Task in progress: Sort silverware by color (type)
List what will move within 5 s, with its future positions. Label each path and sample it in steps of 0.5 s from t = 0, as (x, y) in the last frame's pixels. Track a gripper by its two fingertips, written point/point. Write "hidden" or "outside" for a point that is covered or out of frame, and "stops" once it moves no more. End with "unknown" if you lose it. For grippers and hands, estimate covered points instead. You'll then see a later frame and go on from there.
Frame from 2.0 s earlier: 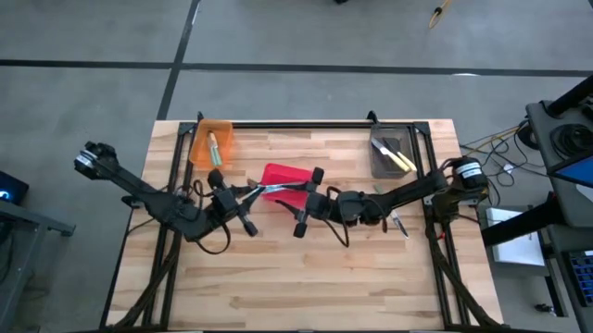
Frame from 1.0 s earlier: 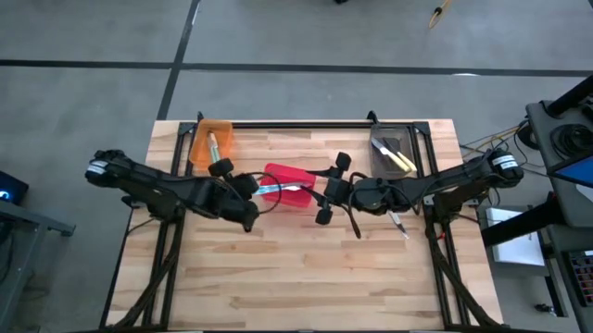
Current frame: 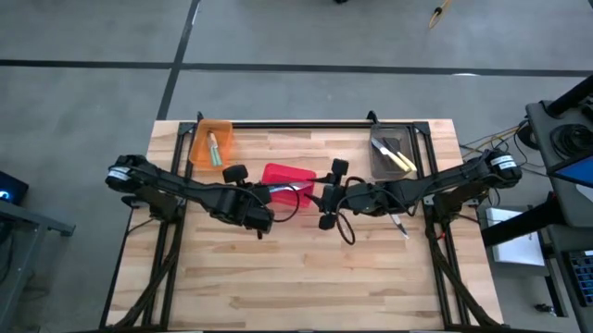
utensil with blue checkered handle: (270, 191) (272, 189) (275, 187) (277, 186) (277, 186) (277, 186) (278, 187) (281, 194) (294, 210) stops
robot's left gripper: (254, 188)/(254, 189) (258, 183)/(258, 184) (261, 176)/(261, 177) (260, 176)/(260, 177) (260, 176)/(261, 177) (261, 176)/(261, 177) (261, 176)/(261, 177) (270, 188)/(270, 188) (298, 209)/(298, 210) stops
robot's right gripper: (305, 191)/(307, 179) (325, 185)/(327, 175) (337, 182)/(340, 173) (352, 204)/(354, 199) (350, 201)/(351, 199) (350, 201)/(350, 199) (343, 200)/(344, 197) (326, 190)/(326, 187) (315, 203)/(315, 192) (311, 210)/(310, 197) (300, 215)/(298, 204)

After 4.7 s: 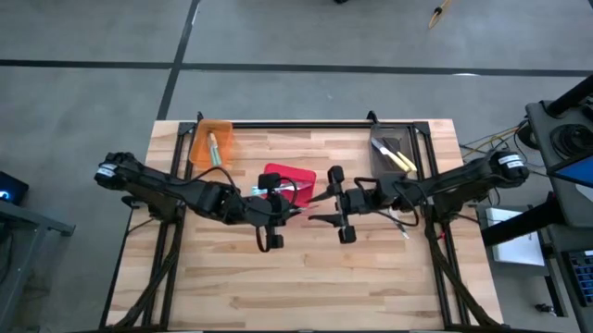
utensil with blue checkered handle: (297, 211) (297, 211) (297, 211) (297, 210) (295, 198) (289, 186) (282, 182) stops
robot's left gripper: (300, 209)/(300, 210) (299, 209)/(299, 210) (299, 209)/(299, 211) (299, 208)/(299, 211) (293, 194)/(293, 194) (282, 182)/(282, 182) (267, 175)/(267, 175) (267, 178)/(267, 179) (263, 180)/(263, 180) (263, 177)/(263, 177) (270, 171)/(270, 171)
robot's right gripper: (309, 214)/(307, 202) (300, 214)/(299, 205) (300, 213)/(300, 213) (300, 213)/(300, 213) (296, 193)/(296, 192) (297, 183)/(298, 177) (315, 172)/(317, 165) (330, 176)/(332, 169) stops

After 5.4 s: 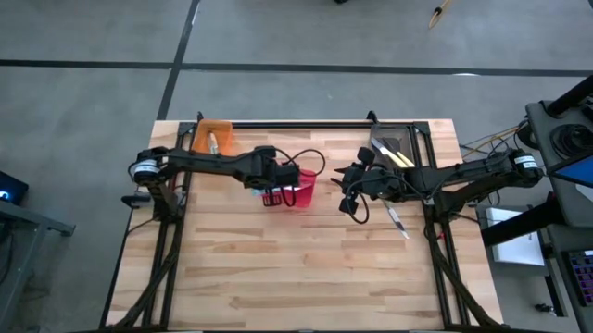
robot's left gripper: (273, 174)/(273, 174) (273, 175)/(273, 176) (273, 175)/(274, 176) (274, 175)/(274, 176) (275, 179)/(275, 180) (274, 178)/(275, 181) (274, 178)/(274, 182) (270, 177)/(271, 181) (274, 198)/(274, 202) (271, 194)/(272, 198) (264, 192)/(265, 197)
robot's right gripper: (332, 178)/(334, 171) (332, 178)/(334, 171) (332, 178)/(334, 171) (332, 178)/(334, 171) (332, 178)/(334, 171) (332, 178)/(334, 171) (332, 178)/(334, 171) (332, 178)/(334, 172) (331, 179)/(334, 174) (329, 186)/(332, 181) (340, 194)/(343, 190)

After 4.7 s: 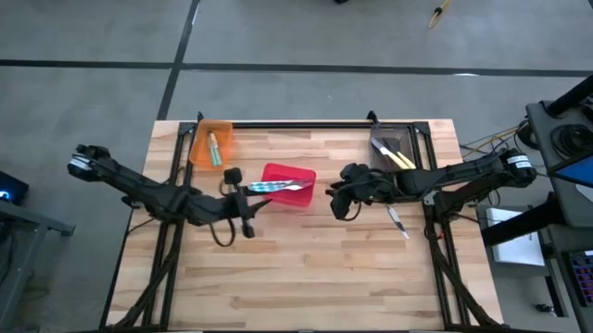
knife with green handle: (392, 212) (392, 212) (392, 212) (392, 212) (392, 212) (392, 212) (393, 213) (388, 213) (382, 211) (363, 199) (339, 189)
robot's right gripper: (326, 190)/(329, 186) (348, 193)/(351, 191) (363, 198)/(368, 195) (362, 198)/(369, 195) (368, 194)/(374, 191) (381, 195)/(387, 192) (381, 196)/(387, 194) (380, 197)/(382, 196) (374, 199)/(376, 199) (357, 182)/(359, 181) (331, 175)/(332, 173)

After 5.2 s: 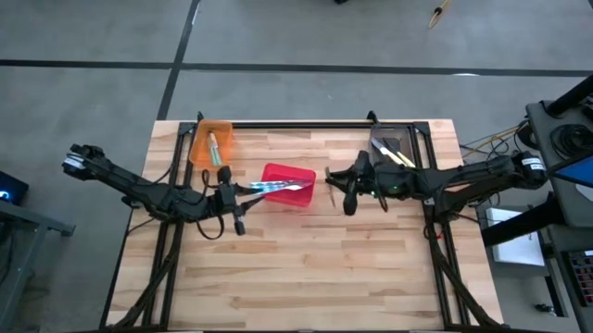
knife with green handle: (331, 188) (317, 187) (303, 187) (290, 190) (280, 192) (280, 192) (281, 192) (282, 192) (277, 189) (270, 198) (271, 209)
robot's left gripper: (263, 191)/(265, 195) (269, 198)/(270, 202) (271, 202)/(272, 205) (269, 191)/(272, 200) (275, 186)/(281, 198) (284, 185)/(290, 194) (285, 186)/(286, 188) (286, 188)/(286, 188) (276, 185)/(276, 185) (256, 194)/(256, 194) (252, 201)/(252, 201)
robot's right gripper: (327, 177)/(328, 175) (321, 183)/(322, 181) (303, 190)/(303, 187) (287, 195)/(287, 192) (284, 193)/(284, 190) (285, 192)/(285, 190) (285, 192)/(285, 189) (285, 191)/(285, 191) (292, 183)/(292, 183) (309, 185)/(309, 185) (303, 204)/(303, 202)

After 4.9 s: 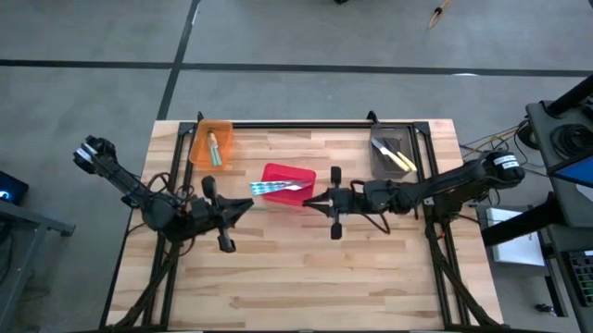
knife with green handle: (272, 209) (266, 208) (259, 211) (259, 211) (262, 208) (290, 203) (288, 211) stops
robot's left gripper: (253, 201)/(253, 201) (254, 201)/(254, 201) (262, 204)/(262, 204) (262, 205)/(263, 205) (261, 198)/(262, 201) (257, 191)/(264, 202) (280, 198)/(286, 208) (275, 215)/(279, 226) (269, 223)/(272, 233) (275, 217)/(279, 226) (279, 214)/(282, 223)
robot's right gripper: (303, 203)/(303, 202) (297, 211)/(298, 198) (283, 214)/(284, 197) (282, 208)/(282, 205) (286, 207)/(286, 207) (300, 202)/(300, 202) (296, 200)/(296, 200) (300, 200)/(300, 200) (304, 197)/(304, 197) stops

